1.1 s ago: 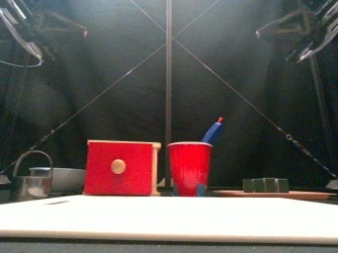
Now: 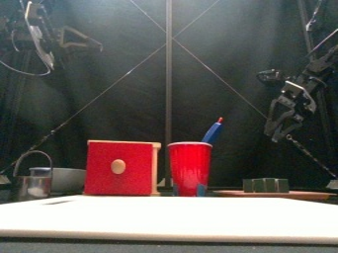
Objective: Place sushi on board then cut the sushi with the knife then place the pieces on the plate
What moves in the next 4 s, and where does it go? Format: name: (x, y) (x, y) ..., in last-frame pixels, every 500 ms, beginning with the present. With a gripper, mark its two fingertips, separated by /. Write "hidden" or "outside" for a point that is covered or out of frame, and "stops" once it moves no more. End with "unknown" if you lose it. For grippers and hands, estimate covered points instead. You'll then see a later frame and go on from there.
green toy sushi roll: (266, 185) (266, 185) (266, 185) (265, 186) (264, 181) (268, 162) (279, 133) (269, 125) (247, 127)
robot's left gripper: (92, 44)/(92, 44) (91, 48)/(91, 48) (91, 51)/(91, 51) (90, 60)/(90, 59) (89, 63)/(89, 62) (89, 62)/(89, 62) (86, 69)/(86, 69) stops
robot's right gripper: (266, 129)/(273, 137) (255, 146)/(259, 149) (260, 163)/(261, 163) (260, 180)/(261, 179) (259, 186)/(261, 186) (260, 147)/(265, 151) (268, 116)/(276, 136) (252, 111)/(269, 130) (230, 119)/(257, 134)

